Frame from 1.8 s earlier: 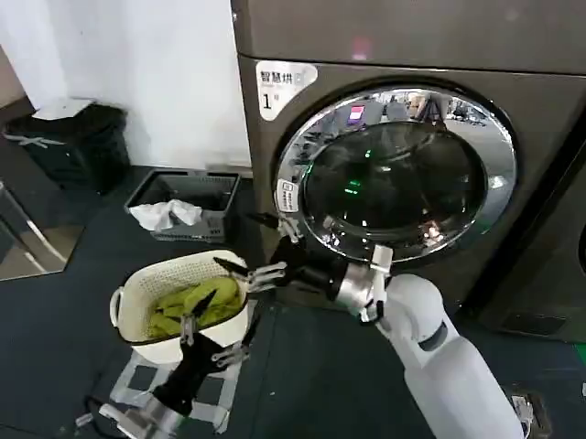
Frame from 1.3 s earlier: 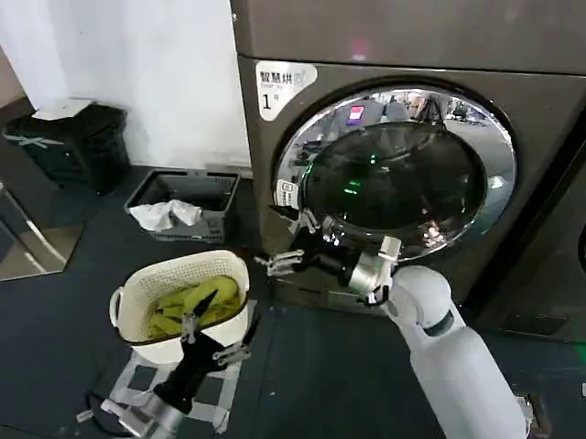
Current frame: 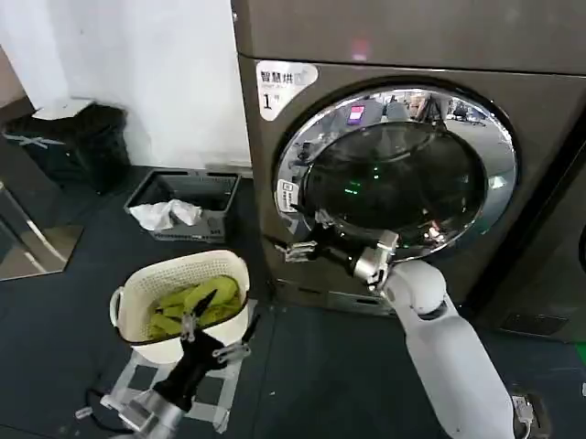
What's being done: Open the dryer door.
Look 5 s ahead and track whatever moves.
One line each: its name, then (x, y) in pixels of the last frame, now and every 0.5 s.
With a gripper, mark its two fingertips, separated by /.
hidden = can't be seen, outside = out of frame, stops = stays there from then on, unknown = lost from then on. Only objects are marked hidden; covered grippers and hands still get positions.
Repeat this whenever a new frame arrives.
round glass dryer door: (396, 174) (396, 174) (396, 174) (395, 176) (395, 178) (395, 181) (395, 185) (395, 189) (396, 198) (400, 206) (402, 213)
left gripper: (216, 290)/(259, 314) (219, 289)/(261, 314) (219, 289)/(261, 314) (219, 289)/(261, 313) (219, 288)/(261, 312) (218, 287)/(260, 311) (216, 286)/(259, 309) (215, 285)/(258, 308) (208, 281)/(252, 303) (194, 270)/(238, 291) (190, 253)/(231, 275)
right gripper: (290, 205)/(262, 235) (312, 209)/(285, 231) (316, 205)/(287, 227) (310, 203)/(281, 229) (304, 202)/(274, 231) (302, 210)/(272, 243) (303, 226)/(275, 263) (304, 241)/(277, 282) (309, 256)/(281, 302) (316, 270)/(289, 323) (322, 284)/(297, 342)

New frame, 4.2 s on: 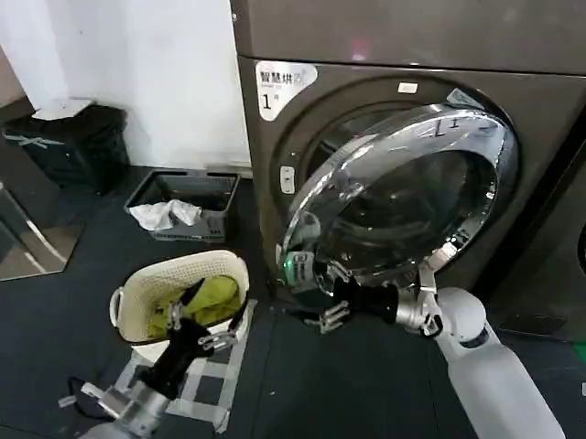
round glass dryer door: (397, 201) (402, 209) (402, 216) (404, 223) (410, 231) (419, 238) (427, 245) (451, 264) (485, 291) (506, 301) (519, 301)
left gripper: (204, 278)/(248, 300) (188, 265)/(231, 285) (192, 245)/(231, 268) (201, 226)/(236, 251) (228, 219)/(265, 246) (268, 228)/(302, 262) (308, 236)/(339, 277) (340, 245)/(375, 290) (370, 260)/(409, 308) (407, 271)/(442, 324) (447, 282)/(481, 340)
right gripper: (312, 262)/(283, 311) (318, 275)/(293, 331) (325, 291)/(300, 349) (334, 305)/(308, 366) (352, 315)/(325, 375) (388, 307)/(361, 360) (424, 299)/(398, 345) (493, 289)/(463, 325) outside outside outside

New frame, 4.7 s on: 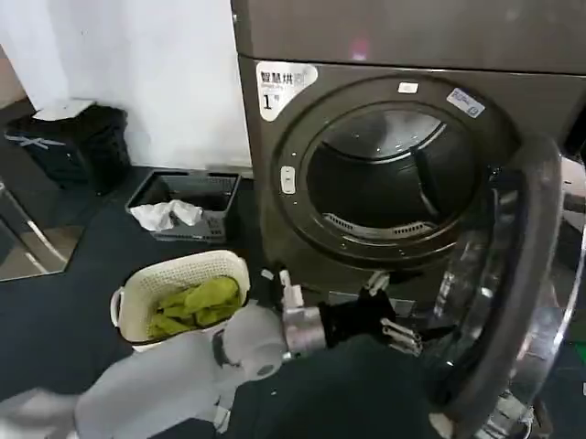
round glass dryer door: (513, 303) (523, 300) (532, 297) (541, 294) (542, 292) (543, 287) stops
left gripper: (422, 273)/(456, 328) (464, 288)/(498, 348) (506, 303)/(540, 368) (547, 314)/(576, 384) (570, 307)/(582, 374) (538, 282)/(563, 339) (523, 270)/(551, 321) (545, 269)/(571, 327) (575, 275)/(584, 346) (506, 270)/(522, 337) (424, 275)/(426, 338)

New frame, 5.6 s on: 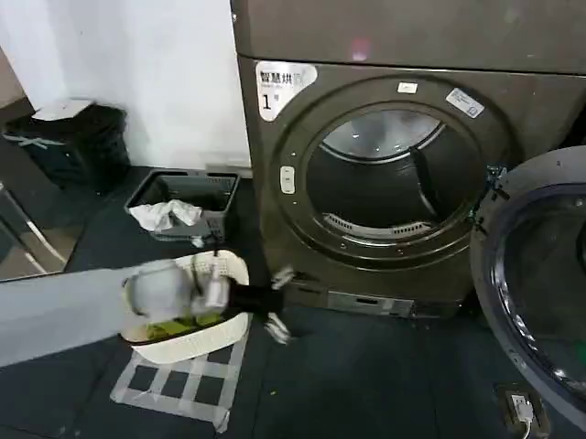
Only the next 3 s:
left gripper: (320, 279)/(304, 339) (248, 268)/(241, 318) (205, 270)/(201, 315) (175, 271)/(172, 312) (161, 272)/(157, 312) (154, 275)/(149, 315) (147, 277)/(140, 317)

